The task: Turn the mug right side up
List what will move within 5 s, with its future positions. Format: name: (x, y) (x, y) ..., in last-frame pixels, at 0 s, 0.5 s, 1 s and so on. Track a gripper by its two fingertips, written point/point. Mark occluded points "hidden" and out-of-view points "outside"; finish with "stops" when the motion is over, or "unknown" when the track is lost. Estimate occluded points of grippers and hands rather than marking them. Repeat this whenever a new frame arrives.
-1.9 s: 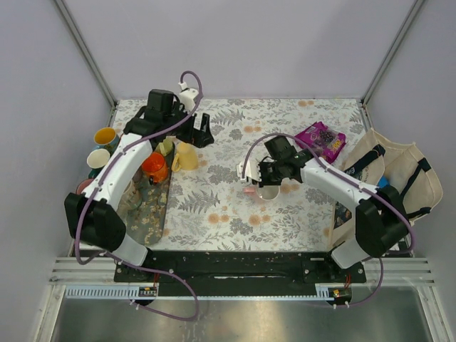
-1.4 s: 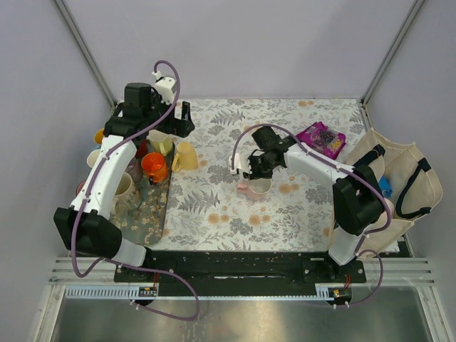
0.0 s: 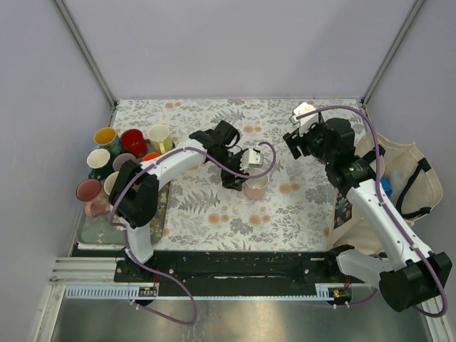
pink mug: (255, 185) (256, 186) (224, 184) (177, 192) (157, 196) (155, 196) stops
yellow mug: (185, 157) (185, 157) (185, 157) (185, 157) (185, 157) (185, 157) (185, 157) (185, 157) (185, 157) (194, 160) (211, 165)
robot's left gripper: (242, 175)/(241, 189) (241, 185)/(241, 187) (204, 172)/(205, 175) (159, 205)/(161, 207) (146, 207)/(149, 209) (146, 207)/(150, 209) (137, 198)/(150, 205) (156, 160)/(171, 172) (170, 145)/(188, 151) (177, 147)/(195, 150) (206, 155)/(223, 163)
robot's right gripper: (287, 139)/(304, 125) (286, 140)/(303, 127) (283, 141)/(300, 129) (280, 141)/(297, 129) (278, 138)/(294, 127) (278, 138)/(294, 127) (278, 139)/(294, 128) (277, 142)/(293, 130) (281, 147)/(297, 136) (280, 151)/(297, 139) (280, 155)/(297, 143)

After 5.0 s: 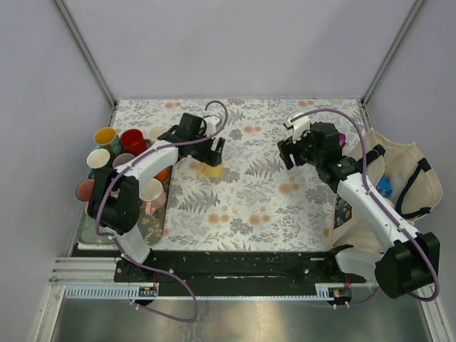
yellow mug: (210, 165) (223, 170) (235, 175) (235, 176) (236, 177) (241, 182) (244, 185) (245, 183) (245, 183) (251, 182) (259, 176)
robot's left gripper: (204, 154)/(221, 162) (220, 158)/(234, 170) (196, 162)/(211, 174) (186, 164)/(200, 177) (186, 162)/(197, 180) (215, 174)/(222, 191) (228, 184)/(234, 198) (231, 193)/(232, 195) (233, 185)/(233, 186) (241, 189)/(241, 189) (252, 182)/(252, 181)
robot's right gripper: (280, 155)/(297, 143) (274, 174)/(286, 157) (256, 175)/(256, 154) (241, 181)/(237, 161) (238, 178)/(244, 163) (247, 182)/(259, 164) (262, 185)/(275, 166) (265, 184)/(279, 165) (268, 197)/(274, 174) (255, 196)/(258, 175) (257, 197)/(257, 177)

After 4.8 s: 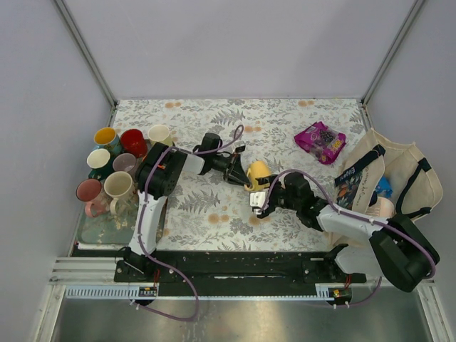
yellow mug: (258, 176) (260, 175) (260, 176) (266, 188) (267, 198) (262, 198) (258, 198) (252, 194) (240, 185) (228, 176) (176, 182)
robot's left gripper: (250, 185)/(250, 184) (253, 182)/(253, 180) (251, 181)/(251, 178) (248, 173)/(247, 164) (240, 131)/(245, 133) (193, 118)/(208, 131) (205, 142)/(210, 163) (242, 178)/(234, 197) (249, 192)/(247, 197) (231, 188)/(231, 191) (165, 179)/(166, 183)
robot's right gripper: (255, 200)/(255, 179) (262, 191)/(261, 174) (259, 182)/(259, 174) (262, 176)/(262, 174) (264, 192)/(263, 190) (253, 189)/(253, 187) (256, 192)/(251, 178) (281, 181)/(291, 162) (285, 184)/(303, 170) (284, 180)/(302, 168) (281, 169)/(299, 160)

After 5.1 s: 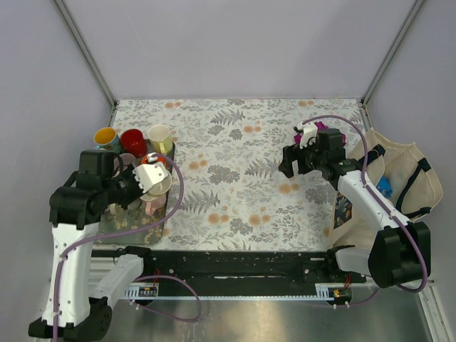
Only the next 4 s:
yellow mug: (157, 185) (148, 200) (148, 219) (152, 227) (151, 229) (145, 230) stops
robot's left gripper: (141, 187)/(143, 190) (126, 206)/(128, 209) (133, 224)/(135, 227) (141, 231)/(143, 234) (138, 231)/(139, 234) (122, 225)/(126, 233) (113, 209)/(117, 222) (129, 168)/(140, 192) (172, 146)/(188, 165)
robot's right gripper: (279, 168)/(298, 159) (278, 167)/(296, 159) (278, 167)/(296, 159) (276, 164)/(293, 157) (277, 166)/(294, 157) (277, 166)/(294, 157) (279, 171)/(297, 161) (283, 162)/(302, 152) (307, 137)/(334, 133)

